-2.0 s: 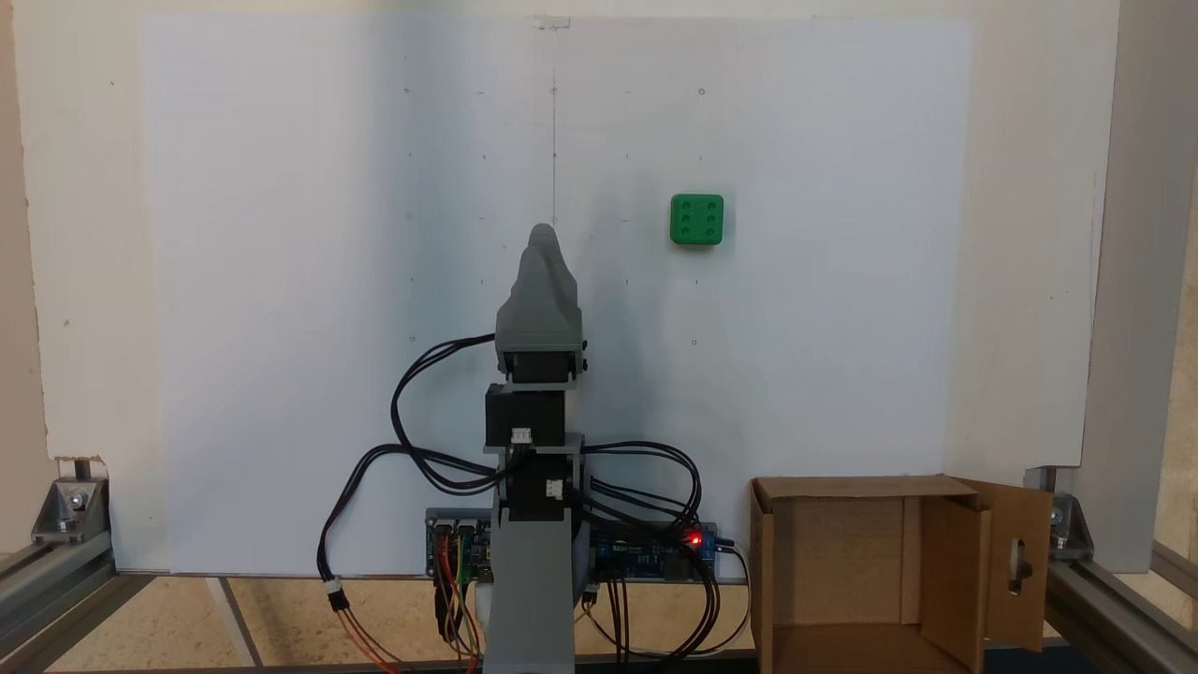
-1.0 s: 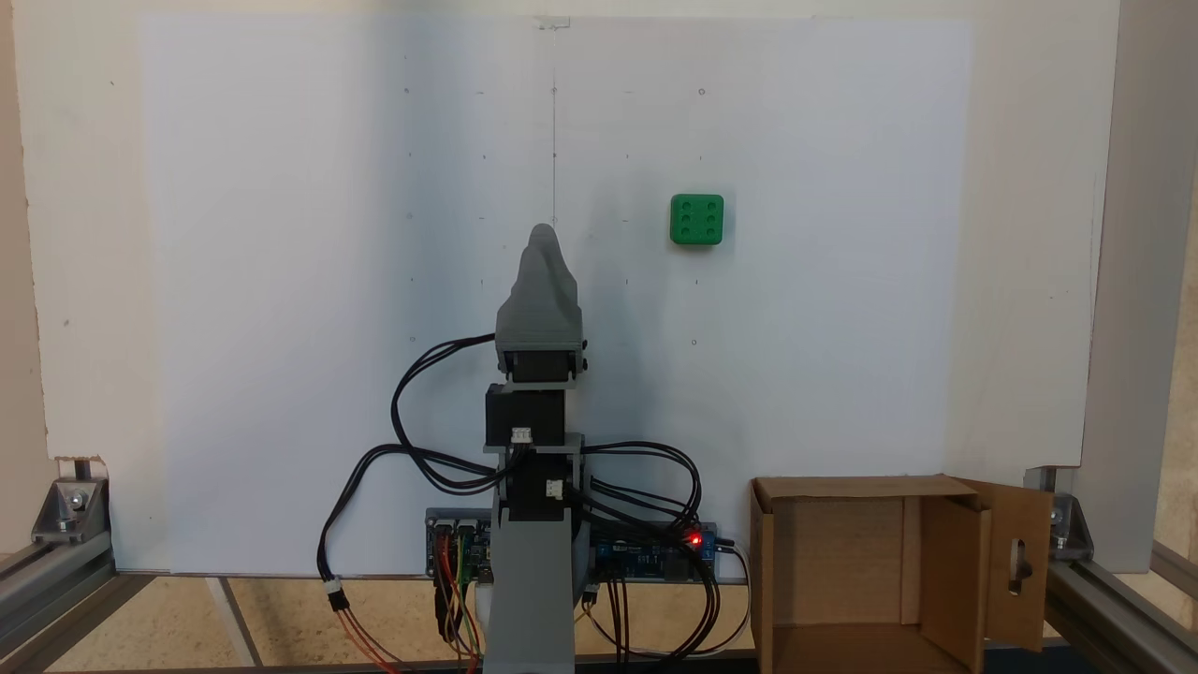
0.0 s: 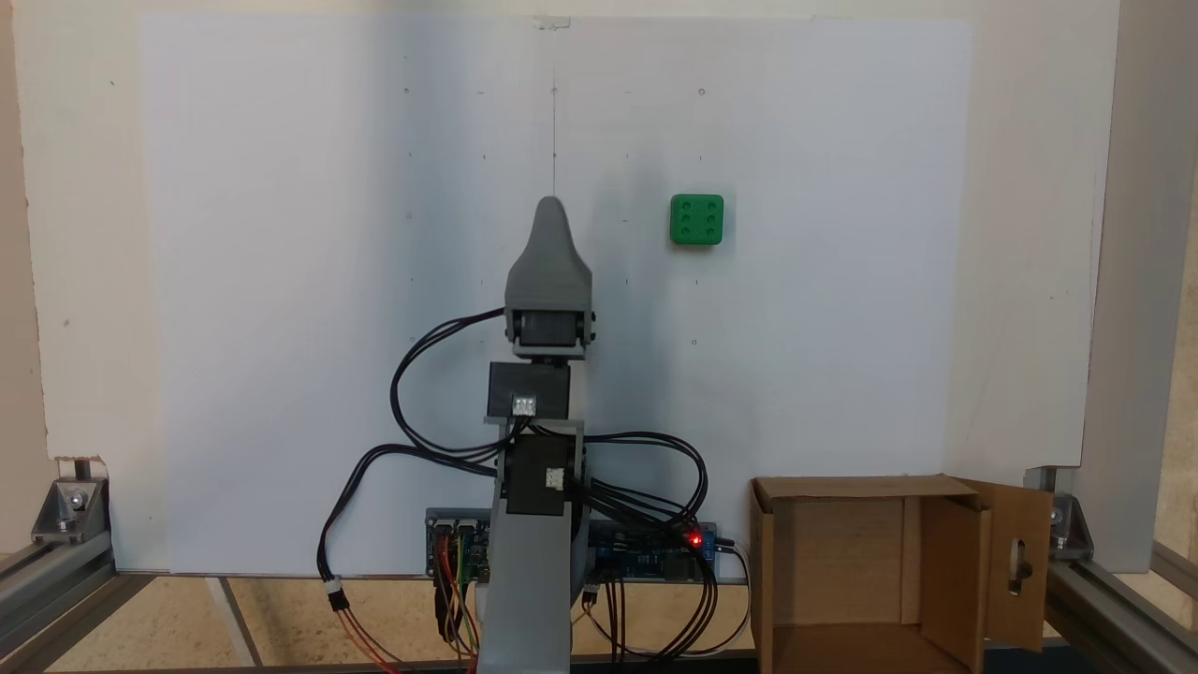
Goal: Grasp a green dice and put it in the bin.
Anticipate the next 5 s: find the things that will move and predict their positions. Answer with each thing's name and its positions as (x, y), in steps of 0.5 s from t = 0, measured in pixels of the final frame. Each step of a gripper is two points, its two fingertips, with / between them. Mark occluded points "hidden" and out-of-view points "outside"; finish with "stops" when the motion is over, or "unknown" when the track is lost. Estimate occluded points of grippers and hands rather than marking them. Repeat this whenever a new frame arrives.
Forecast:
gripper: (546, 193)/(548, 204) (659, 181)/(630, 224) (690, 269)/(639, 331) (716, 252)/(674, 326) (715, 219)/(688, 300) (708, 186)/(690, 268) (711, 167)/(695, 248) (705, 163)/(693, 244) stops

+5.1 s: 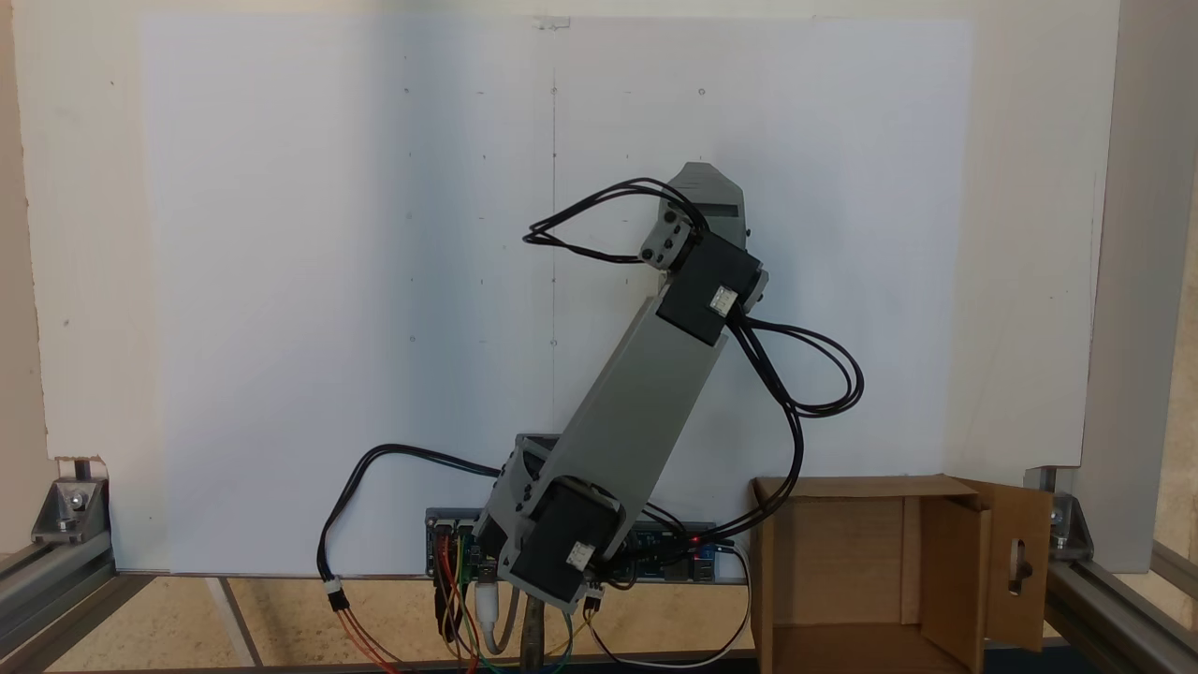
green dice: hidden hidden hidden hidden hidden hidden hidden (696, 223) hidden (788, 382) (883, 558)
gripper: (700, 155)/(692, 233) (701, 159)/(692, 235) (702, 156)/(694, 230) (704, 151)/(696, 224) (701, 151)/(694, 223) (707, 148)/(699, 214) (708, 151)/(700, 214) (704, 180)/(699, 216) (702, 208)/(691, 247) (879, 357)/(836, 373) (964, 568)/(918, 564)

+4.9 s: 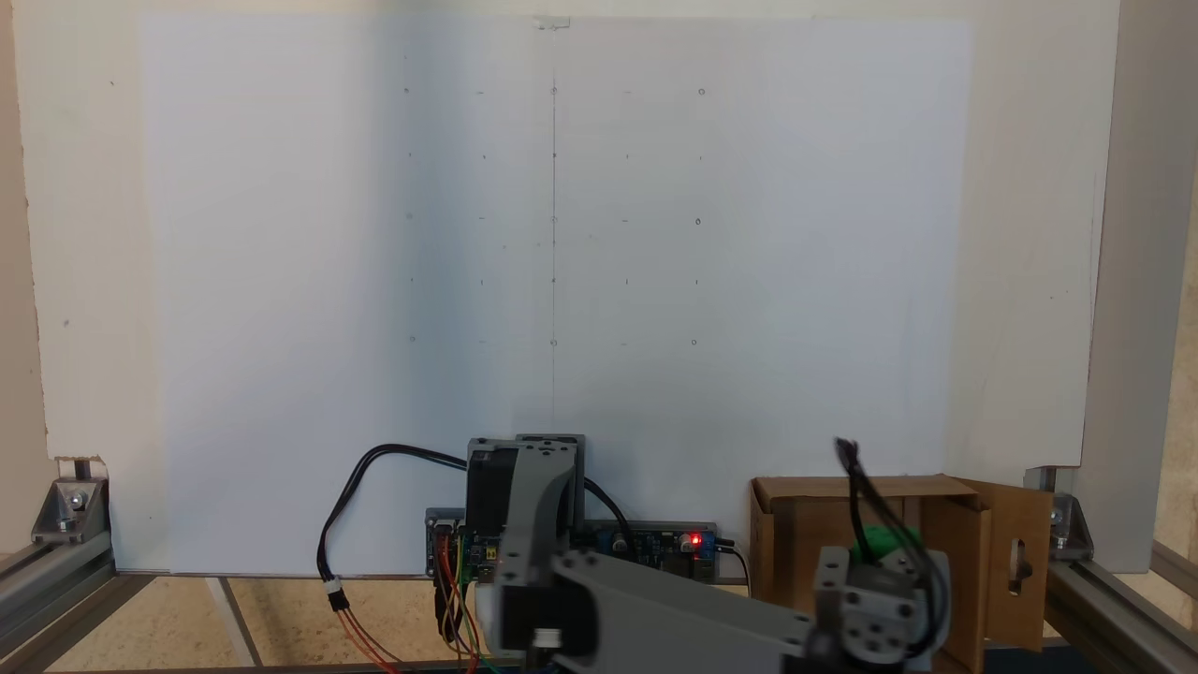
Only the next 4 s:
green dice: (880, 554) (897, 574) (903, 588) (892, 592) (881, 596) stops
gripper: (962, 561)/(914, 555) (943, 598)/(902, 595) (1010, 604)/(917, 598) (995, 235)/(899, 275) (581, 93)/(575, 160) (530, 169)/(536, 208) (542, 204)/(546, 209) (524, 282)/(530, 250) (524, 282)/(530, 251)

